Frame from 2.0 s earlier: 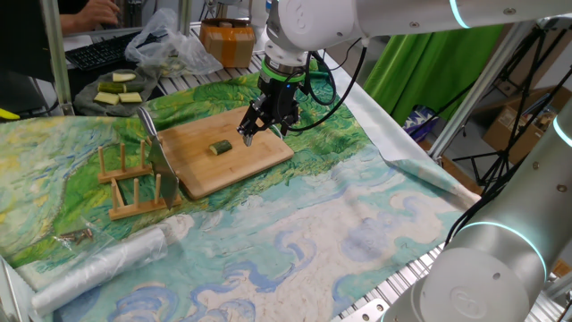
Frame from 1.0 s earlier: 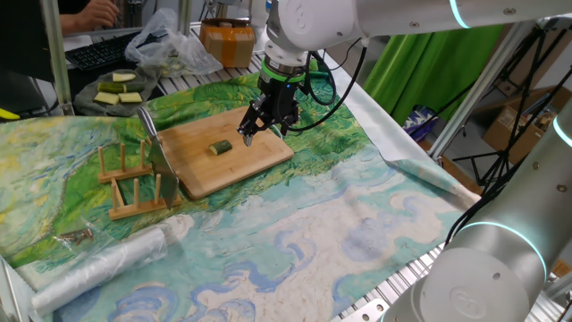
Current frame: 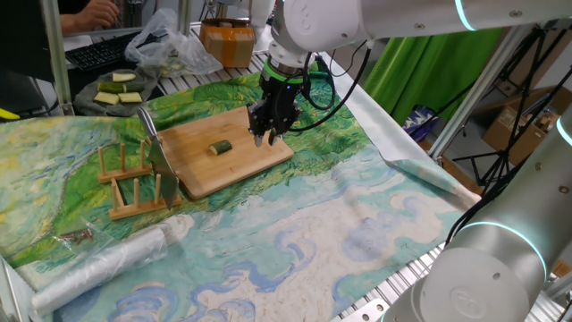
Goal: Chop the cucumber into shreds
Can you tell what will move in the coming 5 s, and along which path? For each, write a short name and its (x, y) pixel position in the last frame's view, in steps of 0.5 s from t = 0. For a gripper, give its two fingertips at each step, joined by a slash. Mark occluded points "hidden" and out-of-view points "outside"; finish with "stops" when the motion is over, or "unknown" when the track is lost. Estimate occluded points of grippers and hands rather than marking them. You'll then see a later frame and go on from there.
gripper: (255, 144)/(272, 143) (261, 145)/(262, 145) (256, 147)/(256, 147) (240, 142)/(240, 142) (224, 139)/(224, 139) (216, 139)/(216, 139) (217, 139)/(217, 139) (217, 139)/(217, 139) (216, 138)/(216, 138) (202, 139)/(203, 139) (170, 138)/(184, 137)

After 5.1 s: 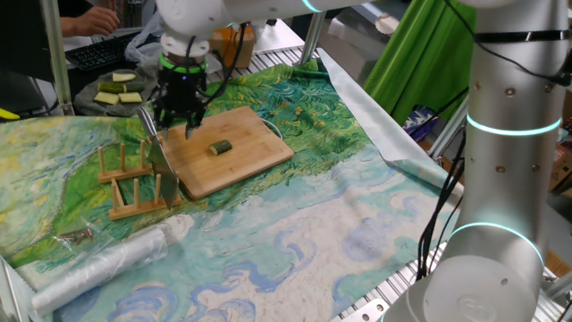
steel cleaver: (160, 161) (160, 161) (160, 161) (160, 161) (160, 161) (160, 161) (161, 162) (162, 163) (160, 163) (152, 154) (148, 133)
gripper: (165, 140)/(181, 140) (158, 148)/(175, 148) (156, 154)/(172, 154) (153, 160)/(170, 160) (153, 164)/(169, 164) (156, 166)/(164, 166) (156, 167)/(164, 166) (158, 166)/(160, 166) (156, 165)/(156, 165) (149, 159)/(150, 159) (149, 146)/(150, 145)

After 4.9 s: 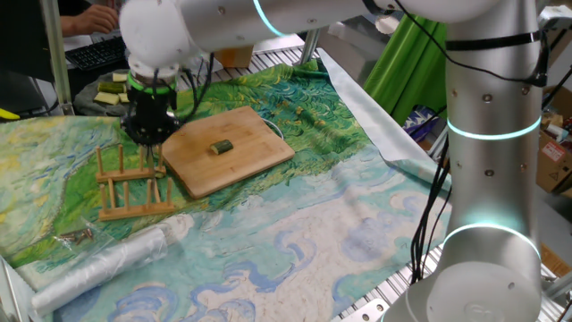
steel cleaver: (147, 138) (152, 113) (168, 109) (188, 104) (198, 110) (208, 116) (213, 123) (215, 127) (218, 129) stops
gripper: (148, 151)/(149, 151) (154, 133)/(154, 133) (172, 117)/(173, 117) (188, 106)/(189, 106) (199, 108)/(199, 108) (202, 115)/(202, 115) (204, 122)/(205, 122) (209, 129)/(210, 128) stops

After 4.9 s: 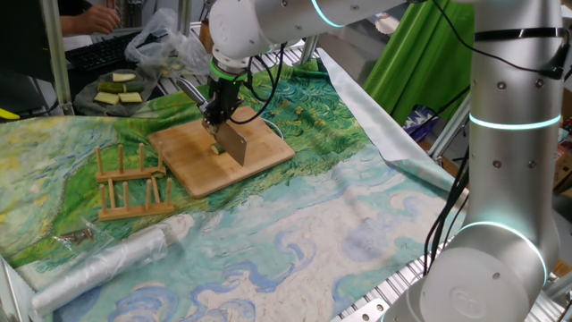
steel cleaver: (221, 129) (219, 128) (221, 130) (223, 131) (220, 139) (220, 142) (221, 134) (224, 130) (225, 131) (225, 138) (224, 137)
gripper: (213, 131)/(213, 130) (212, 130)/(213, 130) (213, 132)/(214, 132) (216, 133)/(216, 133) (214, 141)/(214, 140) (212, 141)/(212, 140) (214, 134)/(215, 134) (218, 130)/(218, 130) (219, 133)/(219, 133) (216, 143)/(217, 143) (215, 140)/(216, 140)

